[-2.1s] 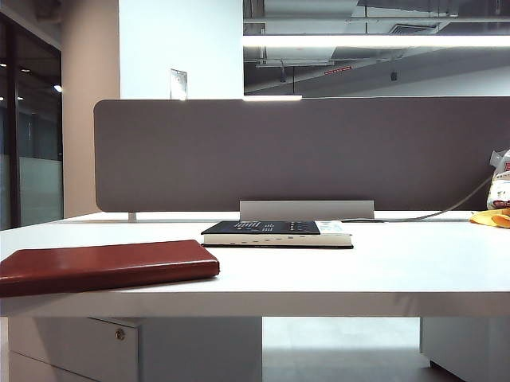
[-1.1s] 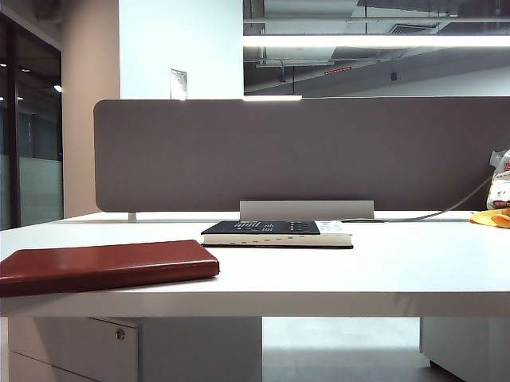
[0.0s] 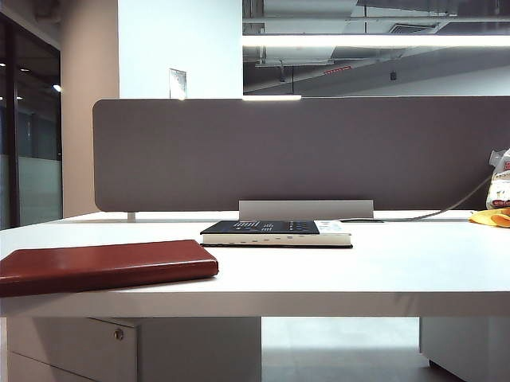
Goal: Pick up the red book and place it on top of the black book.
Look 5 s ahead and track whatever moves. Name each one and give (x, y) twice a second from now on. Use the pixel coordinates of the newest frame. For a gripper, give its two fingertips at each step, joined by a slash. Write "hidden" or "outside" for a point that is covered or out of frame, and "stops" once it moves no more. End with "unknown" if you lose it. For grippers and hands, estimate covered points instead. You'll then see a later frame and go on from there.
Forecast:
red book: (108, 267) (108, 267) (108, 267) (108, 267) (106, 266) (105, 265) (104, 265) (104, 265) (105, 265) (127, 252) (139, 233)
robot's left gripper: outside outside outside/(13, 249) outside/(15, 249) outside/(27, 256) outside/(41, 252) outside/(38, 271) outside/(45, 266) (7, 304)/(37, 271) (37, 268)/(46, 256) (63, 233)/(68, 223)

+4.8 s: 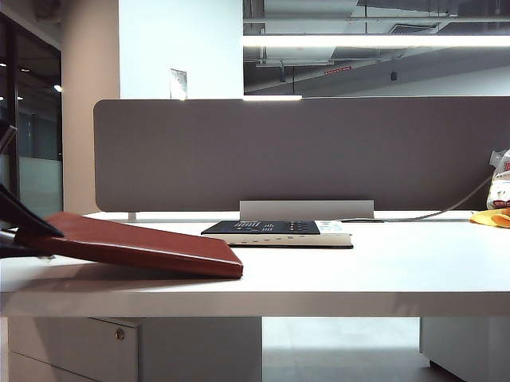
red book: (135, 247) (147, 211) (171, 179) (208, 164) (239, 179) (270, 195) (273, 205) (274, 210) (276, 215) (272, 217) (266, 218)
robot's left gripper: (51, 253)/(58, 242) (76, 191)/(79, 181) (98, 161)/(100, 151) (135, 165)/(138, 156) (178, 169)/(180, 162) (218, 182)/(219, 175) (223, 197)/(225, 190) (223, 209)/(225, 203) (222, 218)/(225, 211) (228, 215)/(230, 209) (215, 224)/(221, 210)
robot's right gripper: outside outside outside outside outside outside outside outside (490, 79)/(490, 79) (473, 63)/(473, 63) (472, 63)/(472, 63)

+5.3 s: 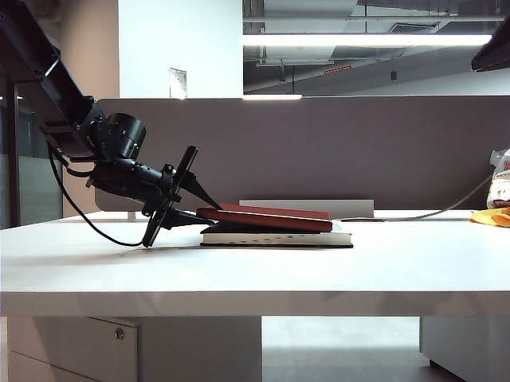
robot's left gripper: (216, 223)/(222, 210) (207, 210)/(217, 199) (210, 218)/(222, 208) (187, 241)/(222, 221) (178, 216)/(216, 199) (209, 191)/(219, 185) (212, 196)/(214, 195) (248, 196)/(250, 195) (267, 199)/(269, 199) (270, 220)/(271, 219) (272, 223)/(274, 223)
robot's right gripper: (472, 63)/(472, 63) (473, 64)/(473, 64) (473, 66)/(473, 66) (475, 73)/(475, 73) (469, 89)/(469, 89) (468, 91)/(468, 91) stops

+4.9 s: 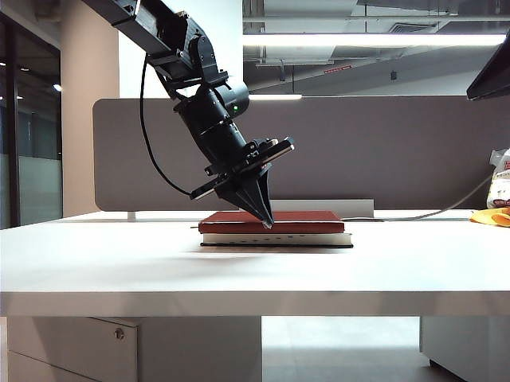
robot's left gripper: (272, 224)/(274, 223) (273, 224)/(274, 223) (273, 238)/(274, 238) (276, 235)/(278, 235) (276, 232)/(277, 232) (273, 229)/(275, 228) (274, 240)/(275, 240) (278, 233)/(280, 233) (275, 232)/(276, 231) (269, 198)/(278, 193) (227, 130)/(235, 127)
robot's right gripper: (468, 92)/(468, 92) (442, 80)/(442, 80) (416, 75)/(416, 75) (418, 76)/(418, 76) (418, 76)/(418, 76) (419, 76)/(419, 76) (421, 78)/(421, 78) (421, 78)/(421, 78) (421, 78)/(421, 78) (425, 81)/(425, 81) (489, 48)/(489, 48)

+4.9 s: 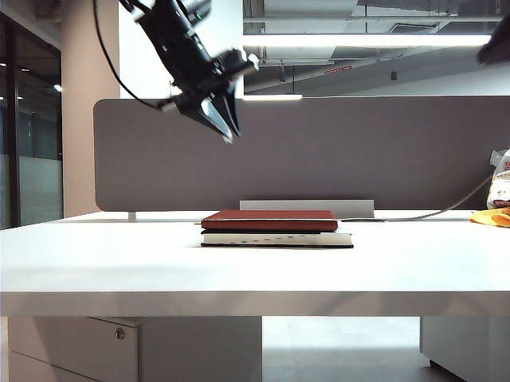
robot's left gripper: (233, 138)/(241, 135) (182, 55)/(191, 52) outside outside outside outside outside outside outside outside outside
robot's right gripper: (479, 57)/(479, 57) outside outside outside outside outside outside outside outside outside outside

